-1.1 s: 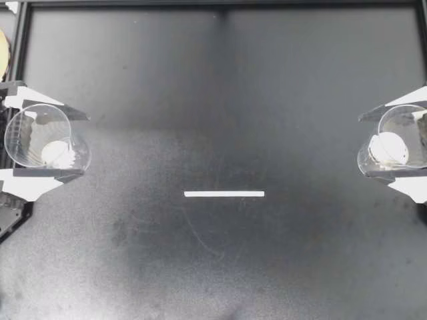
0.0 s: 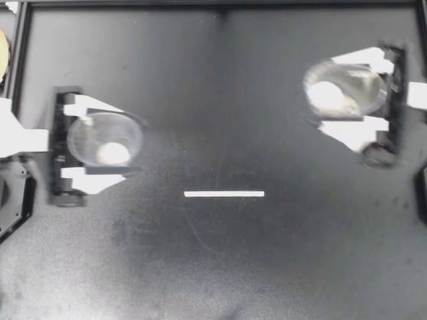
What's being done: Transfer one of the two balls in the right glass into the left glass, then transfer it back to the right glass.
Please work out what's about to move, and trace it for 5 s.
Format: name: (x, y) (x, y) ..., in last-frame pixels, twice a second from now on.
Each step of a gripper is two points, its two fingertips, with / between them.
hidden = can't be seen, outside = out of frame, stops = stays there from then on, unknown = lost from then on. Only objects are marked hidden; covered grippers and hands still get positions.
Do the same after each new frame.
clear plastic cup: (105, 141) (171, 146) (203, 147) (214, 146) (218, 145) (218, 145) (218, 146) (218, 146) (218, 146) (218, 146) (205, 143)
clear plastic cup: (345, 90) (273, 70) (237, 65) (224, 63) (224, 63) (224, 61) (221, 61) (221, 59) (220, 57) (222, 51) (245, 51)
white ping-pong ball: (325, 96) (262, 71) (231, 62) (221, 60) (224, 69) (226, 72) (224, 73) (224, 76) (225, 78) (224, 118) (206, 147)
white ping-pong ball: (344, 107) (286, 74) (251, 59) (232, 51) (230, 48) (230, 46) (228, 45) (228, 47) (229, 49) (230, 51) (249, 53)
white ping-pong ball: (113, 155) (175, 161) (204, 162) (214, 161) (218, 160) (218, 159) (218, 159) (218, 159) (218, 159) (218, 159) (209, 153)
robot's left gripper: (137, 118)/(138, 168) (194, 124)/(196, 172) (220, 125)/(222, 172) (229, 125)/(232, 171) stops
robot's right gripper: (299, 110)/(306, 64) (237, 85)/(246, 35) (204, 78)/(210, 31) (196, 76)/(203, 30) (196, 82)/(200, 41) (194, 81)/(197, 46) (193, 80)/(194, 51) (193, 76)/(195, 50) (192, 74)/(195, 50) (194, 61)/(200, 28) (202, 67)/(215, 20)

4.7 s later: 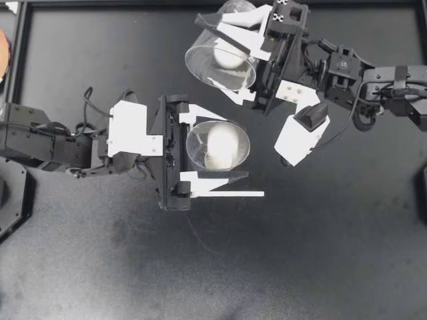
clear plastic cup: (218, 146) (197, 141) (144, 92) (168, 75) (191, 58) (202, 47) (204, 49) (206, 53) (206, 53) (206, 52) (199, 52)
clear plastic cup: (223, 48) (258, 53) (308, 97) (280, 120) (252, 144) (237, 154) (231, 148) (227, 144) stops
white ping-pong ball: (223, 139) (197, 152) (139, 99) (166, 82) (192, 64) (202, 55) (202, 61) (204, 67) (205, 68) (206, 79) (213, 113)
white ping-pong ball: (230, 53) (260, 53) (306, 115) (278, 136) (250, 156) (239, 164) (232, 158) (226, 155) (227, 153) (224, 153) (229, 154)
white ping-pong ball: (218, 159) (204, 149) (154, 91) (172, 68) (190, 46) (198, 34) (199, 38) (198, 43) (197, 44) (198, 53) (191, 49)
robot's left gripper: (231, 124)/(233, 172) (213, 118)/(215, 168) (160, 54)/(170, 110) (189, 22)/(200, 77) (211, 19)/(218, 68) (214, 15)/(221, 59) (218, 28)/(224, 65) (221, 34)/(226, 68) (223, 36)/(227, 67) (221, 34)/(227, 65) (216, 27)/(224, 65)
robot's right gripper: (196, 61)/(203, 24) (227, 67)/(243, 18) (273, 120)/(280, 78) (231, 166)/(230, 126) (217, 174)/(216, 134) (214, 175)/(212, 135) (207, 165)/(207, 125) (201, 164)/(202, 124) (201, 163)/(202, 124) stops

